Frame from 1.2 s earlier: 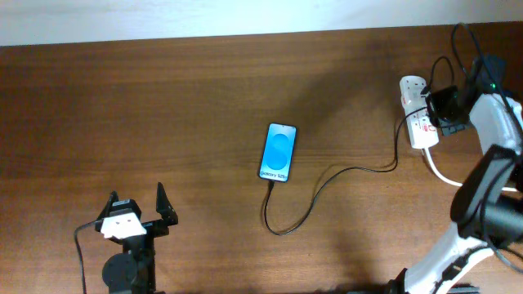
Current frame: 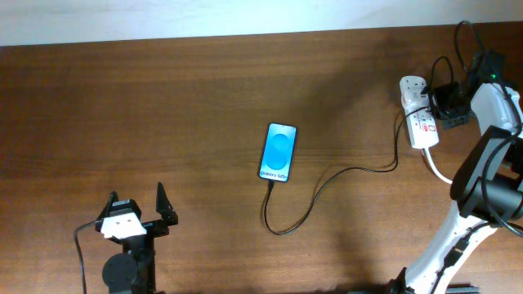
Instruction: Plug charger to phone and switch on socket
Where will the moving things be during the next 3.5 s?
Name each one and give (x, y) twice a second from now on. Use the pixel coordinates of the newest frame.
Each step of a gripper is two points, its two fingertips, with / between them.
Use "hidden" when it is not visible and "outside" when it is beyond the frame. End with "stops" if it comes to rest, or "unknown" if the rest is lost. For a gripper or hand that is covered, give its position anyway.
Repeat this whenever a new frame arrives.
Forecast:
robot's right gripper: (429, 111)/(429, 112) (421, 110)/(421, 111) (430, 103)/(430, 103) (430, 113)/(430, 113) (460, 177)/(519, 203) (400, 199)/(451, 200) (364, 177)/(404, 173) (364, 176)/(404, 174)

